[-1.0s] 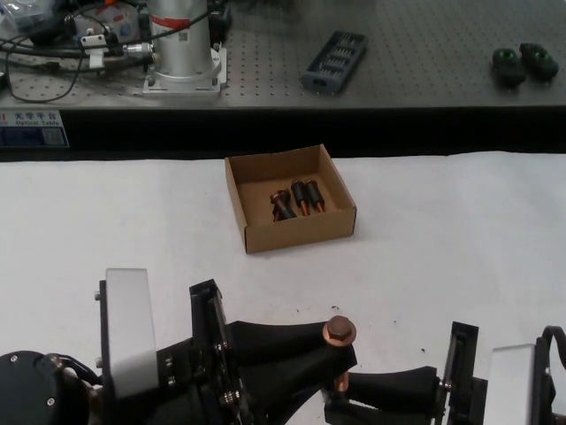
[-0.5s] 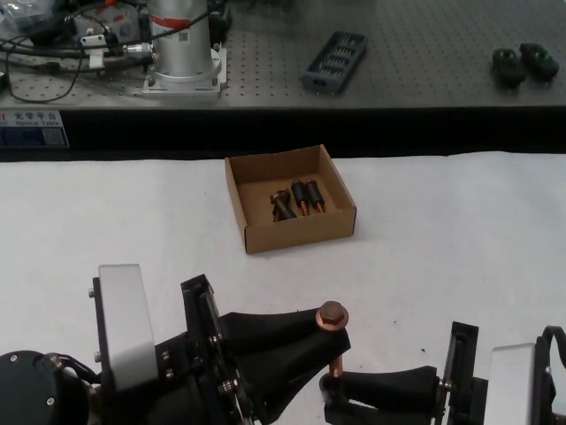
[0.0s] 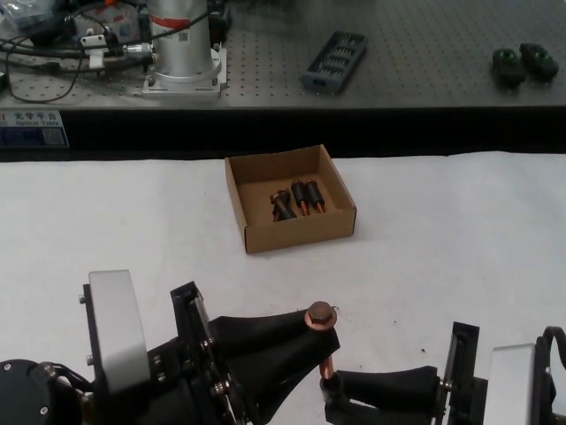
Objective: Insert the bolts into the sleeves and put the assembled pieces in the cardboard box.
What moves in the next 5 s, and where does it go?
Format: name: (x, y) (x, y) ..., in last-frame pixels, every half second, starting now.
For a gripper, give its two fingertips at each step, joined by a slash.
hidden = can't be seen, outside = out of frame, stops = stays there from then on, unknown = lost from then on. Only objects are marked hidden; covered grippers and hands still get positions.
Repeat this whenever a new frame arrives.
copper hex bolt: (324, 337) (325, 341) (327, 348) (330, 354) (333, 360) (334, 363) (337, 361) (340, 366) (341, 375) (341, 376) (341, 364)
black cylindrical sleeve: (334, 396) (334, 395) (334, 388) (334, 382) (334, 377) (336, 378) (338, 375) (340, 374) (341, 375) (341, 376) (341, 363)
robot's left gripper: (326, 334)/(331, 344) (324, 334)/(329, 343) (324, 335)/(329, 344) (327, 341)/(332, 350) (334, 361)/(339, 371) (335, 364)/(341, 377) (334, 357)/(350, 399) (333, 352)/(353, 408) (319, 336)/(349, 395) (294, 324)/(317, 366) (187, 275)/(187, 275)
robot's right gripper: (333, 398)/(338, 384) (333, 396)/(338, 383) (333, 388)/(338, 375) (334, 379)/(340, 366) (334, 379)/(340, 365) (335, 380)/(341, 366) (336, 377)/(342, 363) (337, 375)/(343, 361) (337, 375)/(343, 362) (338, 376)/(344, 363) (341, 370)/(347, 359)

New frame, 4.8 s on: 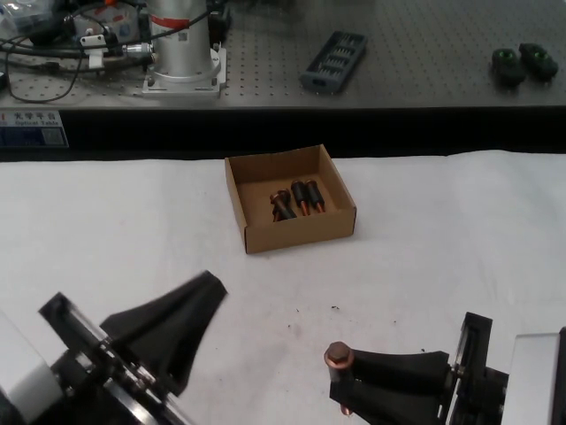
copper hex bolt: (341, 376) (345, 327) (361, 222) (376, 179) (390, 137) (349, 127) (336, 166) (326, 175) (317, 184) (317, 190) (319, 194)
black cylindrical sleeve: (341, 376) (344, 324) (359, 217) (374, 174) (389, 130) (347, 120) (334, 162) (325, 170) (315, 179) (316, 187) (318, 192)
robot's left gripper: (234, 306)/(236, 309) (165, 266)/(166, 266) (171, 270)/(172, 270) (217, 300)/(217, 301) stops
robot's right gripper: (338, 375)/(344, 363) (336, 326)/(343, 318) (374, 195)/(386, 190) (454, 108)/(466, 107) (388, 121)/(398, 120) (345, 109)/(353, 109) (340, 156)/(347, 156) (319, 168)/(326, 168) (315, 176)/(321, 177) (300, 176)/(317, 178) (295, 134)/(315, 134)

